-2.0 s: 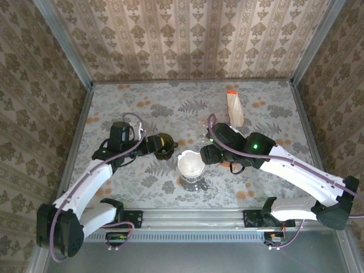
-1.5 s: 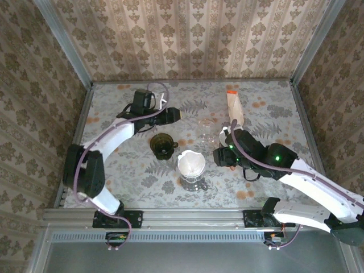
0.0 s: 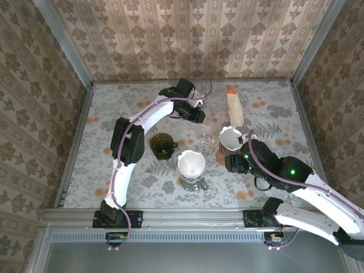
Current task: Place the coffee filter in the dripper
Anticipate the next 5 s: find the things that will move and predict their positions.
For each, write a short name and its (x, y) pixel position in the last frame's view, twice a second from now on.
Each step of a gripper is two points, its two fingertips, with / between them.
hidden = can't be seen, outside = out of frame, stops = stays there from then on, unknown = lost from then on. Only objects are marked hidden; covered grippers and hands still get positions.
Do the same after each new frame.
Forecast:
clear glass carafe: (208, 131) (209, 132) (195, 131) (172, 129) (164, 128) stops
robot's left gripper: (200, 120)/(204, 121) (202, 122)/(202, 122) (183, 120)/(183, 120) (163, 120)/(163, 120) (155, 121)/(155, 121) (152, 116)/(160, 115) (158, 146)/(167, 145) (166, 175)/(172, 175) (178, 189)/(182, 190) (183, 188)/(186, 188) (183, 182)/(186, 181)
robot's right gripper: (228, 158)/(244, 156) (229, 158)/(245, 156) (230, 158)/(246, 156) (230, 157)/(246, 155) (229, 158)/(245, 156) (228, 160)/(244, 158) (224, 173)/(238, 170) (217, 194)/(227, 191) (215, 195)/(223, 192) (209, 195)/(214, 192) (206, 186)/(212, 184)

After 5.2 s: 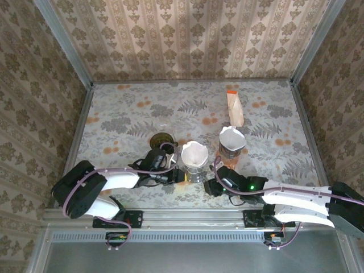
gray glass server with white-lined dripper: (195, 162) (197, 154) (196, 150) (193, 146) (187, 138) (183, 133) stops
robot's left gripper: (184, 179)/(186, 179) (187, 170)/(189, 169) (186, 167)/(188, 167) (174, 164)/(177, 164) (161, 169)/(164, 168) (156, 171)/(161, 169) (152, 168)/(157, 165) (142, 143)/(147, 140) (144, 126)/(149, 122) (151, 116)/(157, 113) (154, 116)/(158, 115)
robot's right gripper: (205, 184)/(210, 183) (204, 178)/(209, 177) (204, 174)/(208, 173) (201, 170)/(205, 169) (194, 162)/(199, 161) (191, 155)/(196, 154) (193, 160)/(204, 159) (200, 163)/(212, 161) (203, 165)/(215, 163) (206, 167)/(218, 165) (207, 167)/(219, 165)

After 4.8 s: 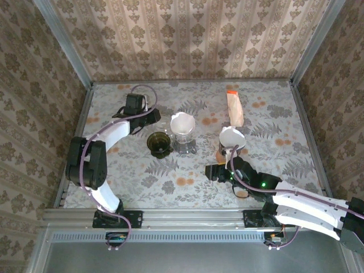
clear glass carafe: (163, 127) (163, 127) (159, 128) (149, 137) (138, 146) (157, 160) (184, 176) (192, 178) stops
dark green dripper: (159, 144) (159, 144) (159, 144) (160, 151) (161, 157) hidden hidden hidden hidden hidden (160, 159)
robot's left gripper: (154, 117)/(158, 115) (155, 119)/(157, 118) (150, 118)/(151, 118) (130, 133)/(130, 132) (124, 141)/(124, 140) (133, 135)/(134, 134) (178, 160)/(178, 160) (189, 164)/(190, 164) (186, 166)/(189, 168) (173, 154)/(181, 156) (142, 162)/(148, 160)
robot's right gripper: (207, 167)/(219, 165) (208, 167)/(220, 165) (208, 166)/(221, 164) (209, 166)/(222, 164) (210, 166)/(222, 164) (211, 164)/(223, 163) (215, 164)/(228, 162) (217, 163)/(230, 161) (217, 163)/(230, 162) (211, 164)/(224, 162) (208, 165)/(221, 162)

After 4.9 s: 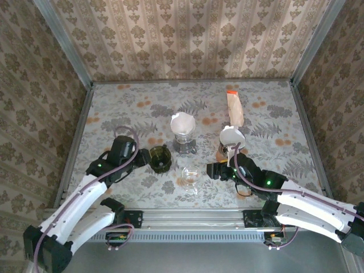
dark green dripper: (160, 159) (160, 159) (167, 159) (175, 160) (192, 167) stops
robot's left gripper: (142, 157)/(148, 155) (147, 162)/(152, 160) (147, 160)/(147, 160) (164, 157)/(164, 157) (182, 161)/(182, 161) (181, 161)/(181, 161) (181, 163)/(182, 163) (176, 163)/(185, 165) (161, 144)/(179, 145) (151, 131)/(165, 128) (151, 127)/(163, 124)
robot's right gripper: (208, 165)/(221, 162) (208, 165)/(221, 162) (209, 164)/(222, 162) (214, 163)/(227, 160) (222, 163)/(237, 161) (224, 163)/(238, 161) (224, 163)/(238, 161) (224, 163)/(239, 161) (225, 157)/(241, 155) (240, 122)/(250, 124) (233, 104)/(240, 106)

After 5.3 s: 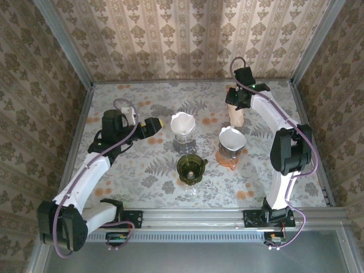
white paper coffee filter: hidden hidden hidden hidden (237, 98) (234, 97) (207, 147) (197, 161) (193, 164) (190, 164) (189, 163)
robot's right gripper: (230, 99)/(238, 101) (232, 103)/(239, 105) (233, 106)/(239, 108) (237, 102)/(238, 103) (245, 90)/(246, 90) (228, 100)/(228, 100) (206, 150)/(206, 150) (199, 157)/(200, 157) (190, 164)/(190, 164) (188, 168)/(188, 167) (187, 170)/(189, 168)

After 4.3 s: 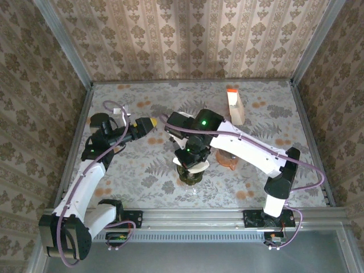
robot's left gripper: (149, 126)/(156, 122) (149, 126)/(156, 122) (157, 131)/(161, 129) (166, 140)/(171, 141) (171, 152)/(176, 153) (172, 157)/(177, 159) (174, 160)/(177, 161) stops
robot's right gripper: (187, 166)/(188, 166) (188, 169)/(188, 169) (185, 169)/(193, 164) (191, 166)/(201, 160) (191, 167)/(195, 164) (192, 169)/(196, 167) (192, 169)/(196, 166) (191, 166)/(198, 161) (190, 165)/(196, 161) (190, 165)/(198, 160) (193, 159)/(203, 152)

